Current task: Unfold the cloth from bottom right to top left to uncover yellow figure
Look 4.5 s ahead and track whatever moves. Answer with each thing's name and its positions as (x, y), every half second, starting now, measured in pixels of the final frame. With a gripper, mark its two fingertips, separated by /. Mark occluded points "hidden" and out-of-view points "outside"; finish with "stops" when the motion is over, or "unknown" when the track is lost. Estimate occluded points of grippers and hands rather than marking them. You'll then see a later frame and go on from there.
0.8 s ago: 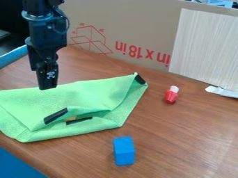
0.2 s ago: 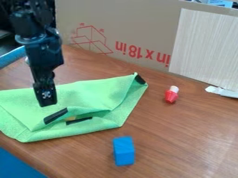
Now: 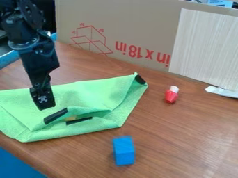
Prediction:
green cloth: (69, 107) (69, 107) (69, 107) (69, 108) (69, 108) (68, 107) (66, 104) (65, 97) (67, 90) (66, 90)
yellow cheese wedge: (70, 106) (70, 106) (70, 106) (70, 106) (70, 106) (70, 106) (70, 106) (70, 106) (70, 102) (69, 99)
black robot gripper: (47, 108)/(50, 94) (51, 119)/(53, 105) (56, 126)/(58, 112) (54, 126)/(57, 115) (53, 127)/(57, 118) (46, 107)/(51, 101) (46, 78)/(50, 74) (60, 58)/(62, 55) (59, 52)/(62, 49) (58, 56)/(61, 53)

